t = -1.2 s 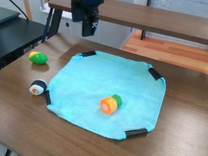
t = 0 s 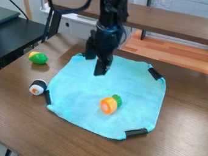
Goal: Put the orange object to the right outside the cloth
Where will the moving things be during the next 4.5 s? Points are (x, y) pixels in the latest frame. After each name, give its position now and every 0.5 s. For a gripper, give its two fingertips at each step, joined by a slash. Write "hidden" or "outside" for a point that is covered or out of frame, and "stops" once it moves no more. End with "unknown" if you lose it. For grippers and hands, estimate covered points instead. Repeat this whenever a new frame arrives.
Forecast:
orange toy carrot with green top: (111, 104) (111, 104) (111, 104) (111, 104) (111, 104) (125, 97) (151, 93) (169, 102) (177, 108) (170, 107)
black robot gripper: (90, 59)/(99, 75) (96, 72)/(106, 87) (102, 85)/(112, 100) (105, 93)/(115, 108) (107, 97)/(116, 111) (121, 92)/(130, 106) (146, 89)/(157, 102) (163, 94)/(176, 110) (171, 97)/(187, 115) (174, 96)/(190, 113)

